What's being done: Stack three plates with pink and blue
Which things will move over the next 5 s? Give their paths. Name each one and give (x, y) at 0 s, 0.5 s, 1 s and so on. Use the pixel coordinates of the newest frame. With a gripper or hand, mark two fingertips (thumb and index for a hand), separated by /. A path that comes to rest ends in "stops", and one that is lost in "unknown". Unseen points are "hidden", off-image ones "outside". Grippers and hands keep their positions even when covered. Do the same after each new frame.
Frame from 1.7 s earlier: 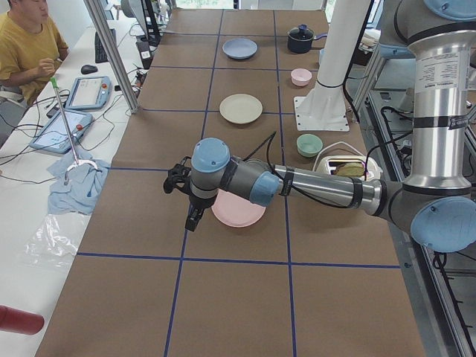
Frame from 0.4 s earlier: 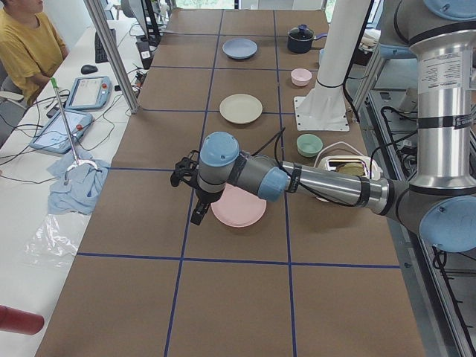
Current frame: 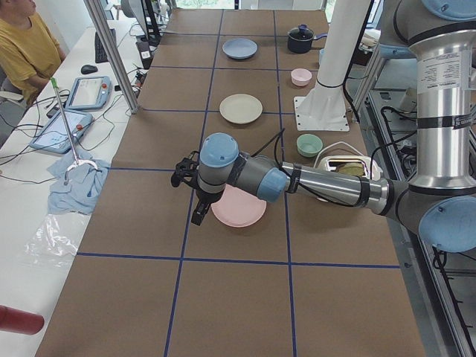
pink plate: (239, 203) (239, 203) (239, 203) (239, 203) (239, 203) (239, 203) (238, 198) (236, 179) (234, 159) (236, 134) (239, 109)
hand (person's right) on the left: (48, 78)/(52, 82) (57, 65)/(61, 69) (66, 53)/(70, 57) (76, 53)/(81, 57) (86, 59)/(92, 63) (91, 62)/(98, 67) (92, 59)/(99, 63) (96, 47)/(102, 50) (99, 34)/(105, 36) (96, 46)/(101, 48) (91, 59)/(98, 61)
robot's left gripper: (199, 221)/(211, 198) (205, 230)/(216, 208) (216, 231)/(225, 210) (221, 242)/(229, 221) (224, 237)/(231, 217) (228, 233)/(234, 217) (230, 229)/(234, 219) (231, 222)/(232, 221) (228, 184)/(228, 183) (229, 137)/(229, 136) (237, 117)/(237, 116)

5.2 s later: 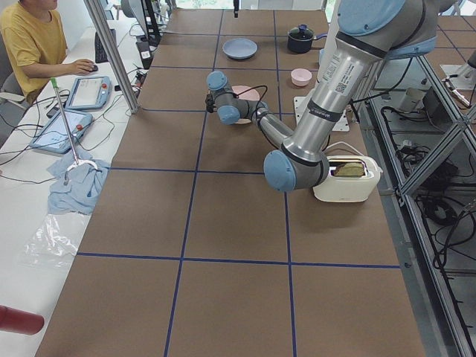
hand (person's right) on the left: (90, 63)/(97, 66) (91, 64)/(98, 67) (91, 64)/(98, 68) (91, 64)/(98, 68) (91, 64)/(98, 68) (91, 64)/(98, 68) (91, 64)/(98, 68) (92, 57)/(99, 60) (95, 46)/(101, 49) (97, 35)/(103, 37) (98, 33)/(104, 35)
robot's left gripper: (238, 116)/(238, 115) (241, 115)/(241, 114) (242, 116)/(243, 114) (241, 117)/(242, 104) (234, 112)/(235, 98) stops
robot's right gripper: (236, 18)/(235, 14) (236, 18)/(236, 14) (236, 18)/(236, 14) (237, 19)/(236, 15) (239, 28)/(239, 23) (239, 34)/(239, 29) (240, 39)/(240, 34) (241, 41)/(240, 36) (241, 42)/(240, 38) stops

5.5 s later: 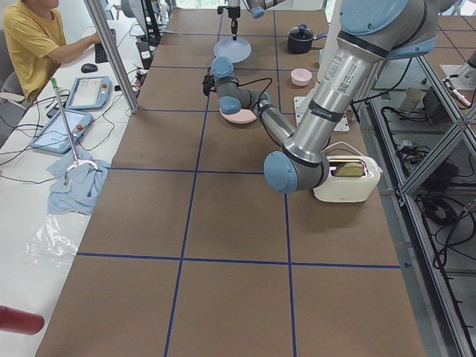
blue plate: (232, 50) (229, 69) (235, 82) (243, 94) (245, 100) (244, 101) (242, 104) stops
hand (person's right) on the left: (99, 33)/(105, 36) (92, 60)/(99, 64) (91, 64)/(98, 68) (91, 64)/(98, 68) (91, 64)/(98, 68) (91, 64)/(98, 68) (91, 61)/(99, 65) (94, 51)/(101, 54) (97, 40)/(103, 43) (99, 33)/(105, 36) (99, 33)/(105, 35)
robot's left gripper: (230, 107)/(231, 92) (218, 110)/(220, 94) (208, 115)/(209, 99) (206, 117)/(208, 101) (206, 117)/(208, 101) (206, 117)/(208, 101) (207, 118)/(208, 102) (207, 124)/(209, 108) (201, 149)/(206, 133) (192, 186)/(201, 169) (179, 200)/(190, 180)
robot's right gripper: (233, 42)/(233, 42) (231, 59)/(231, 59) (247, 83)/(247, 82) (252, 90)/(252, 90) (251, 90)/(251, 90) (250, 90)/(250, 90) (246, 90)/(248, 88) (234, 76)/(240, 73) (228, 57)/(232, 53) (226, 29)/(227, 24) (227, 15)/(228, 9)

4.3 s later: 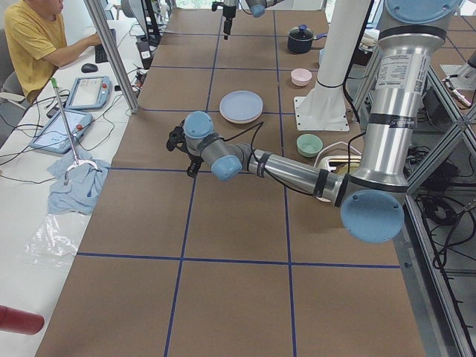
hand (person's right) on the left: (99, 33)/(105, 36) (99, 33)/(105, 35) (99, 33)/(105, 35) (96, 44)/(102, 46) (93, 54)/(100, 58) (91, 63)/(97, 68) (90, 63)/(97, 68) (89, 62)/(96, 66) (87, 61)/(94, 65) (86, 60)/(93, 63) (83, 59)/(89, 61)
robot's left gripper: (195, 174)/(203, 158) (185, 196)/(195, 177) (183, 209)/(195, 188) (186, 210)/(199, 189) (187, 211)/(200, 191) (187, 211)/(200, 191) (192, 212)/(205, 191) (193, 210)/(206, 190) (193, 211)/(205, 190) (196, 211)/(208, 190) (201, 217)/(214, 196)
robot's right gripper: (226, 39)/(228, 35) (226, 18)/(227, 12) stops

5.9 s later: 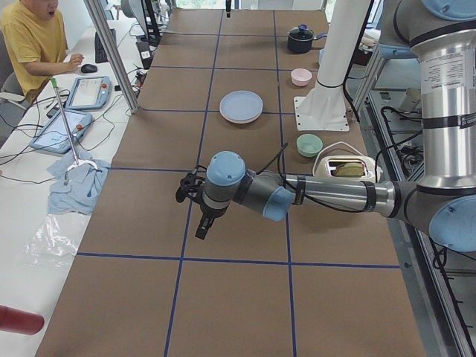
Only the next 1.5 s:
robot's left gripper: (202, 234)/(213, 211) (200, 231)/(212, 208) (198, 224)/(211, 201) (198, 223)/(211, 201)

